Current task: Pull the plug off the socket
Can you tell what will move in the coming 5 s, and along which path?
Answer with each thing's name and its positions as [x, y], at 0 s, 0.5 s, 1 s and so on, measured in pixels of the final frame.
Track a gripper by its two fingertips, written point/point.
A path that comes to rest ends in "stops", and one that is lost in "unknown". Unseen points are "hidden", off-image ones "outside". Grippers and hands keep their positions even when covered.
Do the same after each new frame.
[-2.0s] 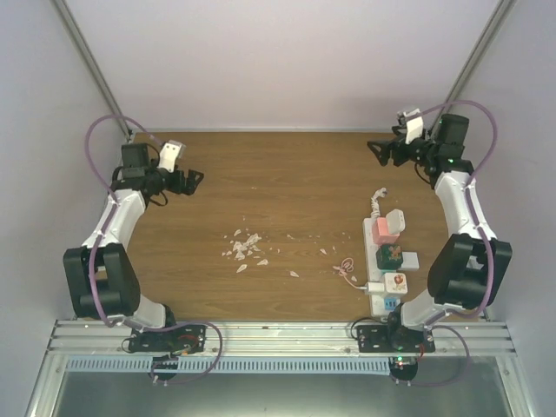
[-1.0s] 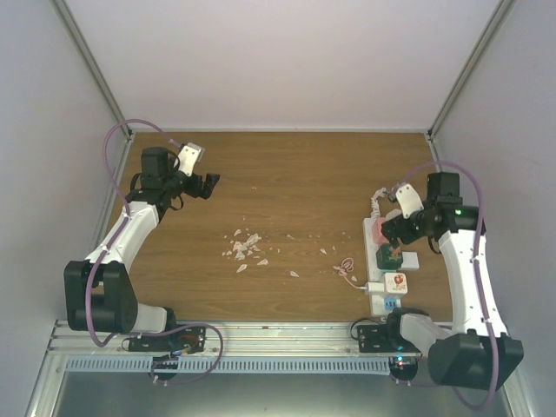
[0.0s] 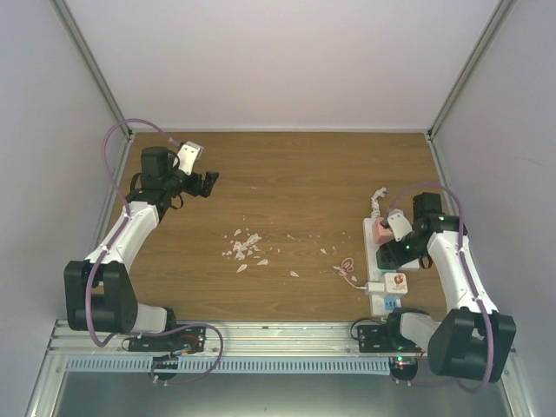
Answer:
white power strip: [380, 267] [380, 267] [380, 266] [379, 262] [370, 251] [348, 243] [338, 242] [338, 242] [338, 242] [327, 241] [308, 243]
white rounded plug: [395, 221] [395, 221] [394, 219] [386, 214] [366, 204] [331, 203] [317, 205] [317, 205] [317, 205] [300, 214] [278, 220]
pink cube adapter: [384, 231] [384, 231] [382, 230] [376, 226] [358, 217] [326, 218] [312, 221] [312, 221] [312, 221] [299, 231] [278, 238]
dark green cube adapter: [389, 256] [389, 256] [388, 256] [385, 251] [373, 240] [349, 232] [338, 231] [338, 231] [338, 231] [326, 229] [305, 233]
light grey square charger: [409, 261] [409, 261] [409, 258] [405, 252] hidden hidden hidden hidden hidden hidden [303, 215]
white cube adapter with picture: [395, 284] [395, 284] [397, 283] [397, 276] [392, 261] [376, 245] [367, 239] [367, 239] [367, 239] [356, 229] [334, 229]
white charger with pink cable: [374, 288] [374, 288] [377, 288] [378, 284] [376, 273] [368, 259] [362, 255] [362, 255] [362, 255] [357, 246] [338, 246]
robot's left gripper: [190, 163]/[218, 174] [189, 163]/[217, 174] [189, 163]/[217, 174] [189, 163]/[217, 174] [190, 163]/[218, 174] [224, 164]/[242, 186] [266, 179]/[265, 206] [281, 192]/[274, 214] [282, 210]/[279, 220] [263, 231]/[261, 237] [241, 244]/[240, 249]
robot's right gripper: [383, 260]/[403, 251] [382, 258]/[402, 250] [382, 259]/[402, 251] [381, 255]/[399, 247] [369, 242]/[383, 231] [343, 235]/[349, 221] [330, 221]/[337, 199] [327, 217]/[338, 189] [321, 214]/[333, 186] [317, 210]/[327, 181] [313, 219]/[318, 189]

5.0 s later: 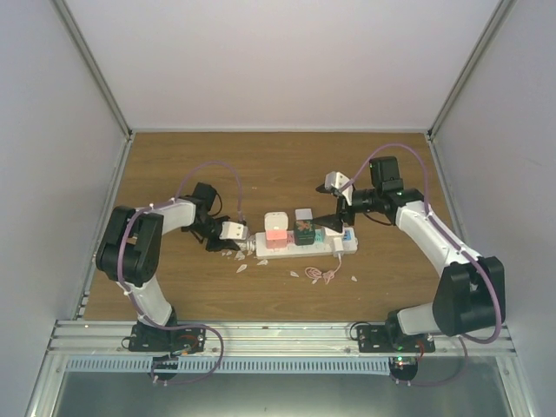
white rounded plug: [276, 221] [271, 219] [269, 218] [269, 218] [269, 218] [269, 218] [269, 218] [269, 218] [269, 218] [268, 215] [269, 210]
robot's left gripper: [239, 243]/[238, 249] [234, 216]/[233, 239] [247, 201]/[249, 225] [263, 205]/[265, 225] [268, 214]/[269, 225] [268, 218]/[268, 224] [268, 218]/[268, 223] [268, 217]/[268, 222] [265, 217]/[265, 222] [265, 211]/[265, 216] [268, 205]/[268, 209]
robot's right gripper: [313, 221]/[317, 190] [305, 229]/[308, 198] [288, 235]/[290, 206] [278, 236]/[279, 207] [274, 239]/[276, 212] [267, 240]/[268, 217] [267, 238]/[268, 219] [267, 238]/[267, 219] [266, 235]/[267, 210] [279, 217]/[281, 187] [299, 195]/[300, 163]

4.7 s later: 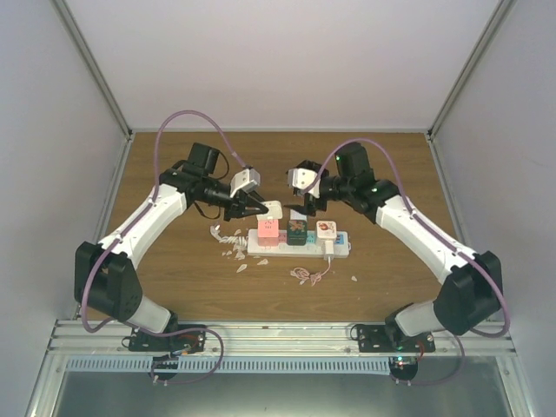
white rounded plug: [270, 210] [268, 209] [266, 209] [264, 209] [262, 209] [263, 212] [258, 200] [258, 193] [263, 192] [267, 194] [268, 195]
robot's left gripper: [266, 206]/[267, 210] [268, 206]/[268, 209] [264, 205]/[263, 206] [262, 204]/[261, 205] [261, 205]/[260, 205] [260, 206]/[259, 207] [253, 194]/[252, 196] [251, 182]/[251, 185] [259, 187]/[259, 191] [262, 188]/[262, 192] [262, 191]/[262, 195]
robot's right gripper: [285, 205]/[288, 173] [304, 195]/[304, 163] [282, 208]/[280, 175] [270, 228]/[265, 203] [270, 217]/[267, 202] [271, 211]/[269, 185] [284, 221]/[290, 181] [293, 215]/[296, 186] [278, 214]/[276, 196] [269, 210]/[267, 197] [267, 204]/[267, 200]

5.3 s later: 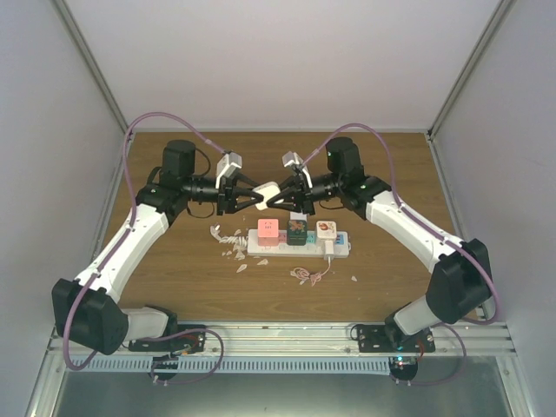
white rounded plug: [268, 195] [268, 194] [238, 177] [202, 176] [180, 175] [175, 170] stops
robot's left gripper: [260, 188]/[262, 198] [260, 195]/[260, 198] [233, 178]/[234, 180] [194, 182]/[195, 181] [176, 180]/[178, 180] [168, 175]/[175, 172] [156, 167]/[175, 168] [214, 175]/[226, 197] [253, 201]/[255, 229] [263, 214]/[261, 241] [267, 217]/[266, 245]
robot's right gripper: [268, 203]/[267, 199] [269, 202]/[269, 198] [278, 205]/[280, 182] [290, 218]/[297, 188] [292, 222]/[299, 192] [292, 222]/[299, 193] [294, 229]/[297, 199] [293, 234]/[294, 205] [294, 238]/[295, 212] [294, 241]/[294, 220] [293, 238]/[294, 220]

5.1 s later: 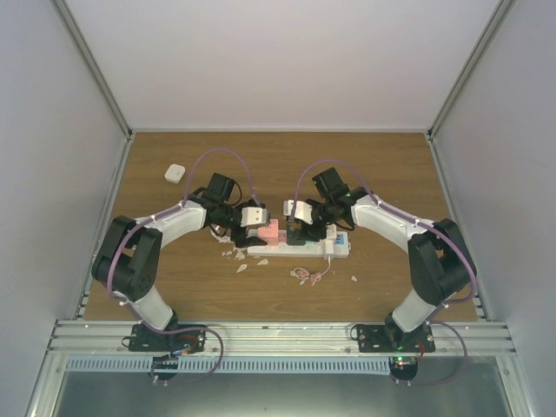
pink cube adapter: [268, 232] [268, 232] [266, 229] [260, 225] [234, 210] [186, 189] [162, 188] hidden hidden [148, 199] [148, 199]
robot's left gripper: [267, 219]/[266, 244] [268, 223]/[268, 241] [265, 220]/[266, 237] [266, 218]/[266, 236] [237, 197]/[239, 215] [176, 178]/[180, 197] [152, 183]/[152, 202] [146, 188]/[142, 205] [148, 187]/[143, 205] [152, 183]/[147, 206] [184, 180]/[181, 201]
robot's right gripper: [293, 238]/[293, 220] [293, 238]/[293, 221] [289, 236]/[288, 220] [287, 234]/[287, 220] [288, 239]/[287, 223] [291, 244]/[290, 226] [290, 243]/[289, 225] [290, 244]/[289, 225] [290, 244]/[289, 226] [294, 239]/[293, 221] [324, 240]/[326, 227]

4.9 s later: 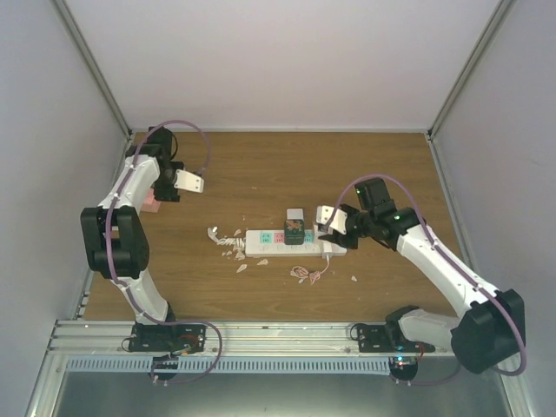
light grey square charger: [295, 215] [295, 215] [292, 215] [286, 217] [281, 224] [284, 226] [285, 224] [285, 224] [284, 225] [281, 226] [278, 228]
white cube adapter with picture: [323, 229] [323, 229] [322, 227] [318, 221] [313, 215] [314, 215] [315, 214] [315, 214] [314, 213] [310, 211] [305, 208]
white charger with pink cable: [327, 246] [327, 246] [327, 243] [326, 235] [327, 226] [329, 223] [330, 222] [330, 222] hidden hidden hidden
robot's left gripper: [178, 178]/[175, 200] [226, 198]/[224, 214] [242, 219]/[241, 233] [243, 246]/[241, 260] [256, 273]/[250, 286] [265, 268]/[258, 287] [268, 204]/[262, 232] [278, 205]/[271, 231] [279, 204]/[272, 230] [277, 211]/[271, 236] [274, 218]/[270, 241]
robot's right gripper: [320, 237]/[322, 223] [348, 259]/[349, 253] [344, 264]/[345, 258] [339, 246]/[341, 238] [335, 222]/[338, 213] [353, 202]/[362, 186] [327, 210]/[338, 183] [300, 240]/[309, 213] [296, 245]/[304, 222] [297, 243]/[303, 225] [295, 241]/[297, 223]

